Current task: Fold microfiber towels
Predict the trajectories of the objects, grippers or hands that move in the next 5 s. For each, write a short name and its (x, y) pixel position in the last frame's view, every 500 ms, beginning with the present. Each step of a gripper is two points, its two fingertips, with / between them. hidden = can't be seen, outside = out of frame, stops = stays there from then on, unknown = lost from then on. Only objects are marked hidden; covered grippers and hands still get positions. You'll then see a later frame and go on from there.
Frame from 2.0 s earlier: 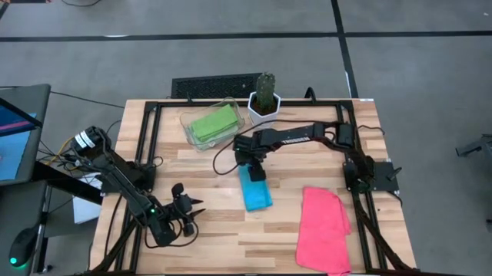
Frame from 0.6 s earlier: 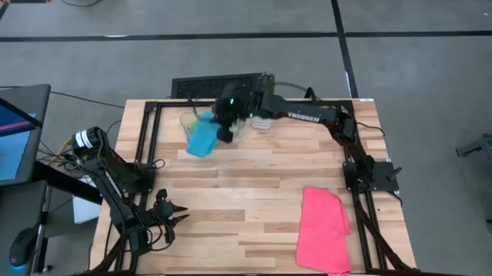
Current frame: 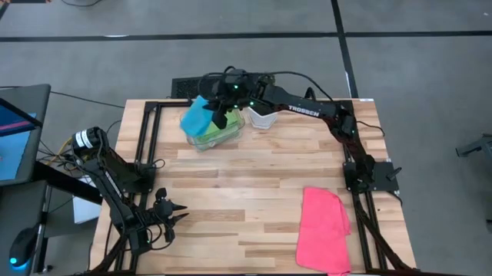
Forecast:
blue microfiber towel: (197, 117) (196, 120) (203, 117) (209, 118) (210, 119) (213, 120) stops
pink microfiber towel: (324, 231) (324, 231) (324, 231) (324, 231) (324, 231) (324, 231) (324, 231) (324, 231) (324, 231) (323, 231) (310, 222)
robot's left gripper: (187, 208)/(189, 213) (186, 209)/(187, 214) (185, 208)/(186, 213) (185, 207)/(186, 212) (185, 207)/(186, 212) (184, 208)/(186, 213) (185, 207)/(186, 212) (194, 194)/(196, 199) (211, 204)/(214, 215) (214, 199)/(217, 210) (214, 199)/(218, 210)
robot's right gripper: (204, 108)/(205, 107) (201, 113)/(201, 112) (212, 106)/(213, 106) (222, 108)/(223, 107) (223, 112)/(224, 111) (222, 113)/(225, 109) (221, 107)/(226, 100) (260, 137)/(261, 134) (305, 193)/(308, 181) (309, 195)/(311, 185) (294, 187)/(294, 187)

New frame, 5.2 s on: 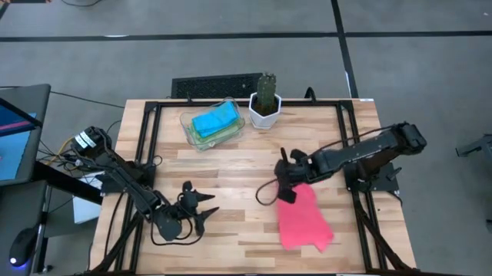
pink microfiber towel: (302, 216) (284, 195) (283, 194) (280, 194) (274, 195) (256, 198) (250, 197) (244, 197) (243, 193) (242, 216) (241, 219)
robot's left gripper: (215, 197)/(219, 208) (238, 198)/(242, 207) (260, 206)/(263, 216) (263, 212)/(266, 220) (265, 220)/(265, 220) (219, 206)/(219, 206) (200, 210)/(200, 210) (205, 183)/(205, 183) (204, 163)/(204, 163) (204, 222)/(204, 222) (203, 200)/(203, 200)
robot's right gripper: (282, 178)/(282, 178) (272, 158)/(272, 158) (270, 158)/(270, 158) (270, 158)/(270, 158) (276, 154)/(276, 154) (290, 175)/(290, 175) (291, 199)/(291, 199) (284, 175)/(284, 175) (284, 162)/(285, 162) (291, 213)/(291, 213) (285, 197)/(285, 197)

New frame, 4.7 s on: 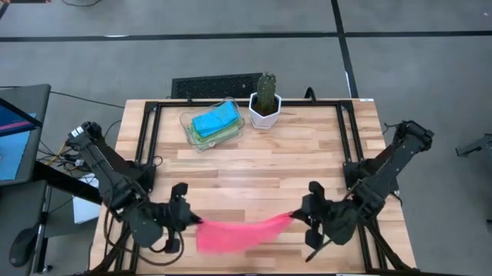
pink microfiber towel: (240, 233) (242, 210) (242, 201) (242, 203) (242, 204) (243, 206) stops
robot's left gripper: (203, 222)/(203, 222) (200, 189)/(200, 189) (204, 186)/(204, 186) (210, 199)/(210, 199) (211, 207)/(211, 207) (212, 212)/(212, 212) (212, 220)/(211, 223) (210, 214)/(208, 224) (210, 216)/(209, 226) (208, 215)/(207, 222) (209, 216)/(209, 217)
robot's right gripper: (290, 215)/(290, 215) (282, 185)/(282, 185) (280, 181)/(280, 181) (276, 203)/(277, 203) (277, 207)/(277, 207) (279, 209)/(279, 208) (281, 216)/(282, 213) (283, 224)/(283, 219) (281, 231)/(282, 221) (281, 226)/(282, 222) (282, 224)/(282, 224)

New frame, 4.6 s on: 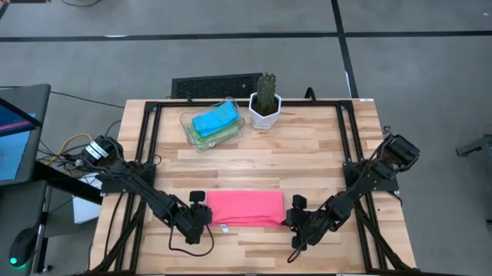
robot's left gripper: (208, 215)/(208, 221) (207, 212)/(207, 212) (206, 209)/(206, 209) (206, 211)/(205, 217) (211, 197)/(211, 204) (212, 197)/(212, 201) (210, 193)/(210, 197) (206, 197)/(207, 200) (208, 198)/(208, 202) (210, 197)/(210, 197) (208, 194)/(210, 198)
robot's right gripper: (282, 225)/(282, 224) (282, 223)/(282, 223) (280, 225)/(280, 223) (277, 223)/(278, 219) (273, 216)/(273, 212) (275, 229)/(275, 226) (275, 238)/(275, 235) (274, 236)/(274, 232) stops

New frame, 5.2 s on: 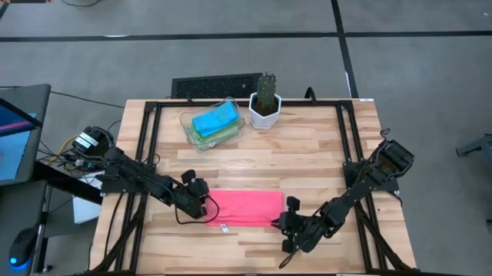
robot's left gripper: (208, 191)/(209, 196) (206, 192)/(206, 192) (203, 183)/(203, 183) (203, 185)/(203, 186) (210, 205)/(210, 212) (209, 214)/(208, 221) (203, 215)/(203, 223) (207, 215)/(206, 225) (207, 213)/(207, 223) (208, 213)/(208, 219) (208, 212)/(208, 212)
robot's right gripper: (271, 226)/(272, 223) (275, 230)/(275, 227) (275, 232)/(276, 229) (278, 231)/(279, 227) (283, 231)/(283, 223) (283, 226)/(283, 222) (284, 233)/(284, 229) (286, 231)/(286, 221) (280, 231)/(279, 222) (279, 224)/(279, 220) (283, 217)/(283, 217)

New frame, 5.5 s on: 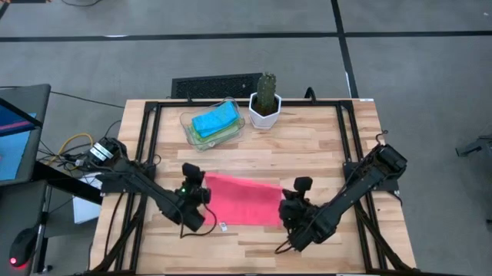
pink microfiber towel: (243, 201) (243, 203) (244, 205) (244, 208) (245, 208) (245, 208) (245, 208) (246, 209) stops
robot's left gripper: (204, 173)/(204, 173) (206, 186)/(206, 187) (206, 206)/(206, 206) (206, 213)/(205, 215) (205, 212)/(203, 220) (216, 203)/(216, 211) (218, 213)/(218, 214) (217, 220)/(217, 220) stops
robot's right gripper: (284, 190)/(284, 190) (279, 207)/(279, 207) (284, 217)/(284, 217) (283, 224)/(283, 224) (284, 231)/(284, 228) (281, 223)/(281, 221) (272, 220)/(272, 220) (272, 228)/(272, 227) (253, 223)/(253, 222) (250, 227)/(250, 226) (231, 228)/(231, 227)

